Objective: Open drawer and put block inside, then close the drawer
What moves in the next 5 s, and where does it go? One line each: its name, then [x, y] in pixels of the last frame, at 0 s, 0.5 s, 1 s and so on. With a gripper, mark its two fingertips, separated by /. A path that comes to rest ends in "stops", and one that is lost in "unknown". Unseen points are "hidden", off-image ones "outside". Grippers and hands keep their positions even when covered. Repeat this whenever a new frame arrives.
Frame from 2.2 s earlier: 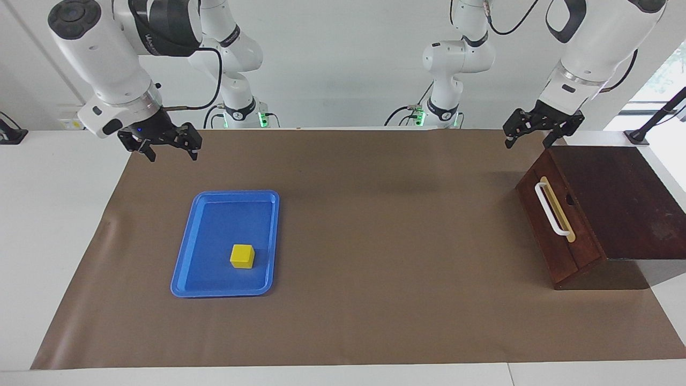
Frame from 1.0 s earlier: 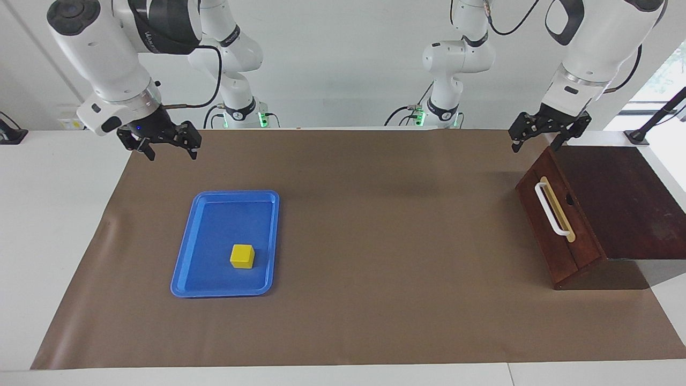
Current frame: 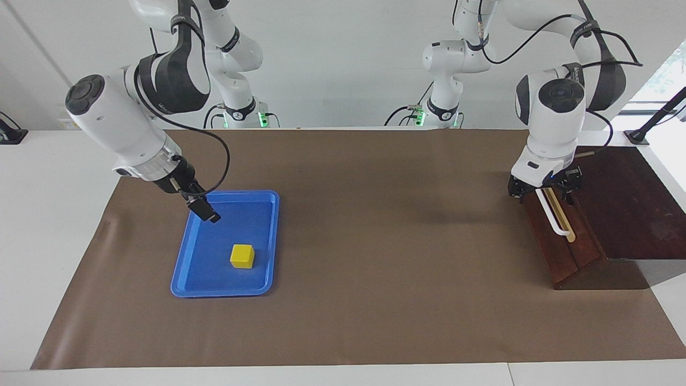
yellow block: [242, 256] [242, 256] [242, 256] [242, 256] [242, 256] [242, 256] [242, 256] [243, 254] [245, 252] [251, 249] [294, 238]
wooden drawer with white handle: [594, 212] [594, 212] [594, 212] [593, 212] [572, 213] [555, 213] [534, 215] stops
robot's left gripper: [523, 205]/[561, 201] [521, 216]/[557, 213] [521, 218]/[557, 215] [517, 223]/[552, 218] [494, 226]/[527, 219] [467, 227]/[499, 219] [449, 225]/[480, 218] [448, 219]/[478, 209] [452, 217]/[476, 199] [463, 213]/[473, 189] [470, 214]/[460, 187]
robot's right gripper: [210, 201]/[219, 226] [230, 222]/[226, 254] [239, 233]/[234, 264] [238, 237]/[231, 268] [238, 240]/[230, 270] [241, 240]/[234, 269] [242, 239]/[234, 268] [243, 242]/[238, 264] [243, 245]/[240, 261] [245, 243]/[242, 260] [287, 233]/[288, 251]

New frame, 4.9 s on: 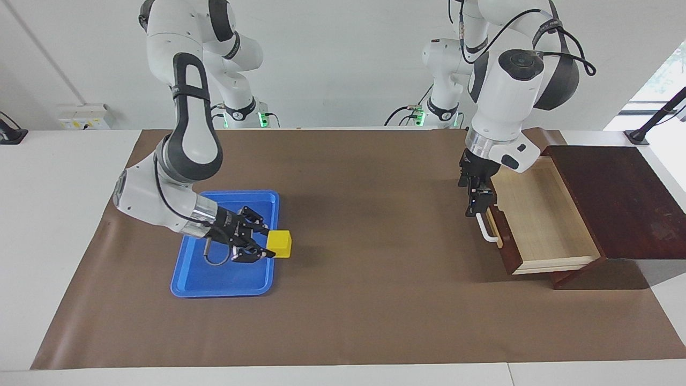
yellow block: [279, 243] [354, 218] [379, 210] [384, 210] [383, 212] [383, 213] [383, 213] [383, 213] [384, 213] [384, 214] [401, 211]
robot's left gripper: [471, 214]/[463, 187] [469, 215]/[450, 186] [434, 224]/[417, 195] [414, 219]/[401, 192] [403, 220]/[392, 193] [398, 227]/[388, 200] [392, 226]/[383, 200] [389, 224]/[382, 204] stops
robot's right gripper: [276, 236]/[275, 254] [346, 214]/[350, 230] [376, 202]/[381, 219] [377, 205]/[381, 221] [374, 207]/[378, 224] [375, 207]/[378, 224] [375, 208]/[378, 225] [375, 208]/[378, 225] [375, 208]/[379, 224] [375, 208]/[379, 224] [367, 208]/[369, 235]

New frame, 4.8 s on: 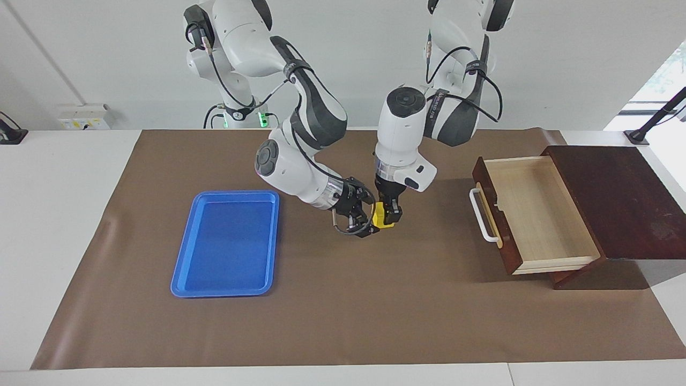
yellow block: [384, 214] [420, 207] [481, 196] [528, 190] [526, 196] [521, 198] [521, 198] [520, 198] [522, 198] [529, 198] hidden
wooden drawer with white handle: [533, 216] [533, 216] [533, 216] [533, 216] [533, 216] [533, 216] [533, 216] [533, 215] [533, 215] [538, 214] [561, 213]
robot's left gripper: [388, 223]/[383, 208] [404, 218]/[399, 201] [498, 200]/[489, 182] [542, 200]/[534, 183] [533, 205]/[526, 189] [528, 207]/[522, 192] [539, 209]/[527, 183] [516, 209]/[505, 183] [489, 217]/[481, 191] [500, 220]/[491, 193] [532, 220]/[519, 193]
robot's right gripper: [373, 204]/[377, 230] [349, 210]/[350, 239] [292, 192]/[302, 220] [208, 156]/[236, 169] [167, 144]/[205, 145] [162, 154]/[199, 154] [161, 154]/[199, 154] [155, 159]/[193, 160] stops

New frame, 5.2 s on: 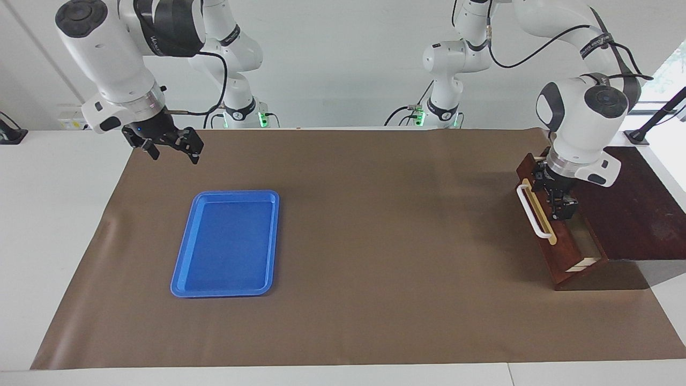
wooden drawer with white handle: [579, 213] [586, 213] [594, 212] stops
robot's left gripper: [553, 218]/[537, 192] [568, 216]/[551, 190] [573, 215]/[557, 189] [575, 208]/[564, 181] [547, 182]/[557, 160] [531, 156]/[558, 146] [516, 151]/[549, 147] [518, 152]/[552, 150] [520, 151]/[555, 149] [522, 148]/[557, 146] unknown

